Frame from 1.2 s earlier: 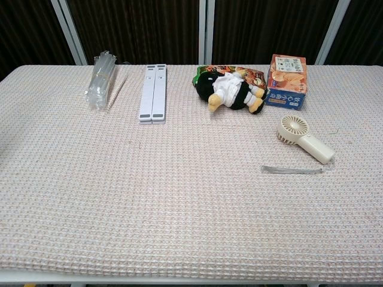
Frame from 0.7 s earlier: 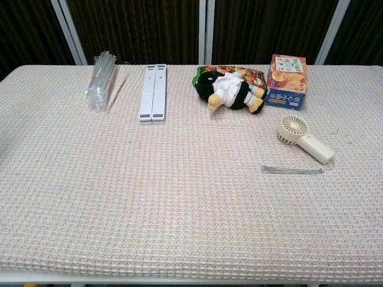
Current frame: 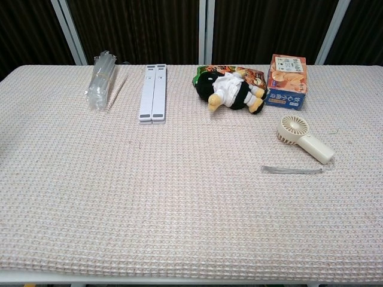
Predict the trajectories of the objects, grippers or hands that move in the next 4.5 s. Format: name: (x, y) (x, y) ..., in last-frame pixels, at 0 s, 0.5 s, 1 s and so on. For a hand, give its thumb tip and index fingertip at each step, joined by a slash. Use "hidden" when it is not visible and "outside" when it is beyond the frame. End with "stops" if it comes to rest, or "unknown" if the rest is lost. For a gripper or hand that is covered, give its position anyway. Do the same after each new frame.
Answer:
right robot hand: outside (373, 143)/(338, 116) (358, 149)/(323, 124) (344, 155)/(311, 132) (340, 156)/(308, 133) (338, 156)/(306, 134) (340, 159)/(307, 135) (340, 163)/(308, 137) (345, 137)/(314, 108) outside

